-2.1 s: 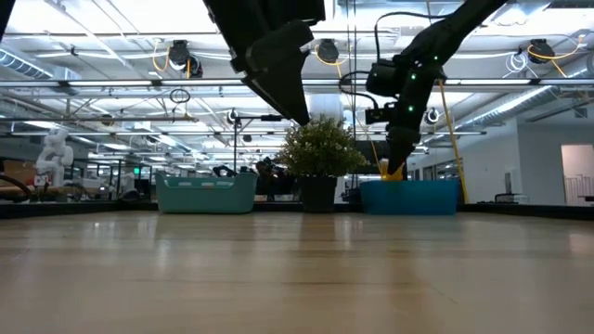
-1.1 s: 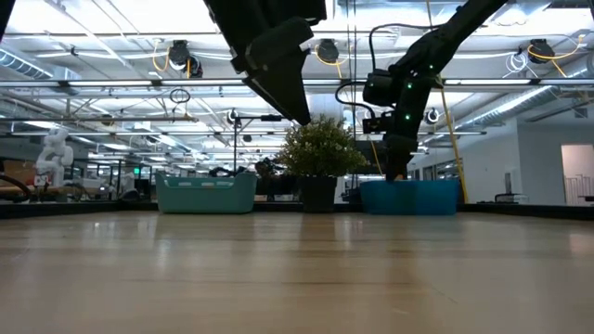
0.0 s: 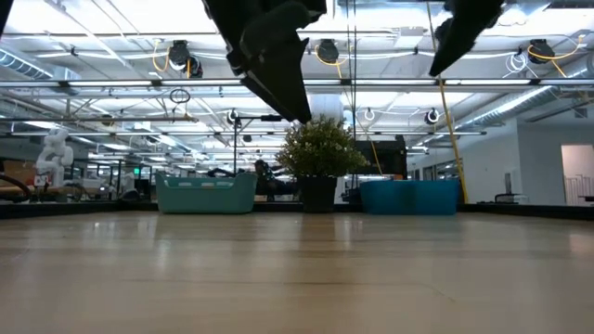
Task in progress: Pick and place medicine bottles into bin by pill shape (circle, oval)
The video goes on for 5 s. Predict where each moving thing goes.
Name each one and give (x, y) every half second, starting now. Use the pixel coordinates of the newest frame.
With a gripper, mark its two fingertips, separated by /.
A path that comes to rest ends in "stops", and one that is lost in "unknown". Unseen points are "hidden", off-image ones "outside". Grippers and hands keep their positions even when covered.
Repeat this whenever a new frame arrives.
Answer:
slim yellow pill bottle: hidden hidden hidden hidden hidden hidden hidden hidden hidden (507, 147) (429, 133)
robot's left gripper: (294, 119)/(307, 121) (317, 97)/(335, 85) (332, 45)/(357, 2) (331, 38)/outside (331, 41)/(358, 0) (335, 54)/(364, 19) (336, 56)/(364, 25) (338, 55)/(365, 24) (344, 57)/(370, 31) (348, 64)/(372, 42) (327, 90)/(340, 82)
robot's right gripper: (437, 65)/(431, 77) (561, 67)/(527, 88) outside outside outside outside outside outside outside outside/(565, 209) (405, 168)/(399, 167)

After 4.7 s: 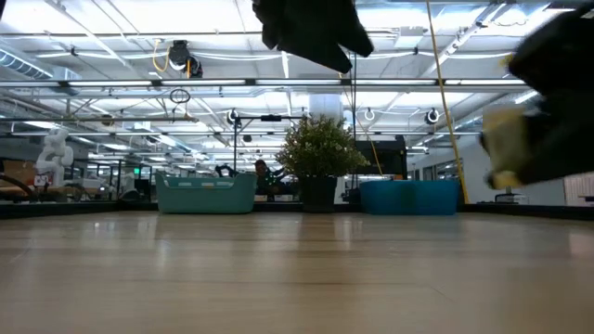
slim yellow pill bottle: (507, 147) (390, 127) (366, 125) (363, 121) (363, 120) (363, 120) (352, 115) (298, 87) (232, 82) (204, 132) (199, 171)
robot's left gripper: (350, 68)/(369, 52) (329, 91)/(342, 79) (346, 86)/(372, 77) (355, 98)/(375, 96) (359, 103)/(374, 104) (362, 101)/(370, 102) (361, 100)/(368, 101) (301, 71)/(305, 71) (226, 59)/(230, 60) (206, 126)/(212, 127) (199, 155)/(207, 156)
robot's right gripper: (520, 184)/(499, 188) (381, 158)/(377, 157) (364, 152)/(361, 150) (360, 148)/(357, 145) (359, 146)/(356, 144) (358, 145)/(356, 143) (360, 142)/(357, 140) (394, 118)/(383, 120) (410, 101)/(393, 105) stops

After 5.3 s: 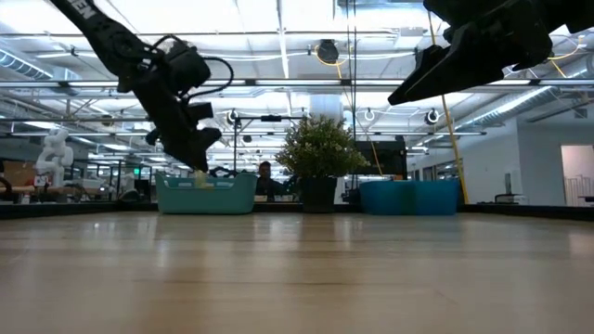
robot's left gripper: (200, 169)/(207, 171) (195, 175)/(204, 177) (196, 188)/(204, 189) (192, 186)/(207, 189) (193, 151)/(210, 152) (171, 103)/(176, 94) (26, 133)/outside outside outside outside (30, 243)/outside
robot's right gripper: (407, 98)/(391, 103) (407, 98)/(391, 103) (407, 98)/(391, 103) (407, 98)/(391, 103) (407, 98)/(391, 103) (410, 93)/(394, 105) (427, 82)/(404, 100) (428, 81)/(405, 100) (423, 78)/(401, 99) (415, 78)/(396, 96) (390, 59)/(383, 80)

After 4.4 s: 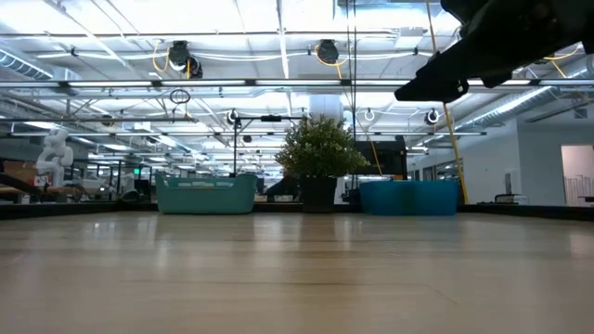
orange pill bottle: hidden hidden hidden (212, 126) (236, 136) (243, 137) (254, 132) (306, 123) (372, 113) (415, 135) (425, 160)
robot's left gripper: outside (0, 255)/outside (164, 197)/(142, 207) (240, 163)/(233, 167) (258, 172)/(254, 173) (263, 168)/(260, 169) (262, 169)/(261, 168) (244, 189)/(247, 189) (254, 179)/(258, 172) (259, 171)/(263, 160) (259, 163)/(260, 148)
robot's right gripper: (416, 78)/(397, 97) (401, 63)/(388, 83) (324, 47)/(326, 74) (241, 56)/(256, 84) (233, 97)/(244, 119) (234, 108)/(244, 124) (237, 112)/(244, 123) (301, 107)/(300, 116) (365, 96)/(367, 97) (407, 127)/(415, 126) (417, 155)/(426, 155)

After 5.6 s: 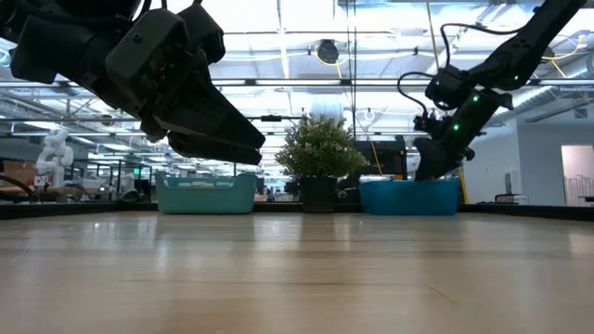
robot's left gripper: (261, 160)/(263, 144) (261, 160)/(262, 144) (261, 160)/(262, 144) (260, 160)/(262, 144) (246, 61)/(245, 43) (219, 39)/(220, 33) (217, 54)/(217, 50) (220, 51)/(220, 50) (222, 51)/(222, 51) (217, 55)/(217, 54) (172, 95)/(172, 95)
robot's right gripper: (416, 181)/(426, 180) (417, 187)/(428, 186) (420, 184)/(432, 182) (422, 175)/(435, 174) (419, 102)/(424, 108) (435, 63)/(432, 67) (445, 96)/(445, 96) (457, 114)/(457, 114) (465, 120)/(465, 120) (463, 103)/(463, 103) (468, 95)/(468, 95)

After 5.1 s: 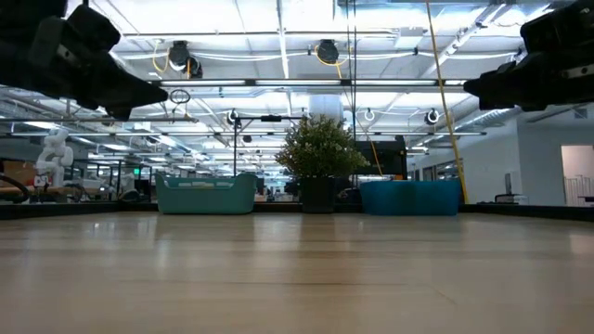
robot's left gripper: (167, 95)/(167, 94) (156, 96)/(156, 96) (152, 95)/(152, 95) (137, 74)/(137, 74) (132, 68)/(132, 68) (143, 82)/(143, 82) (145, 85)/(145, 85) stops
robot's right gripper: (467, 94)/(467, 94) (468, 86)/(468, 86) (468, 81)/(468, 81) stops

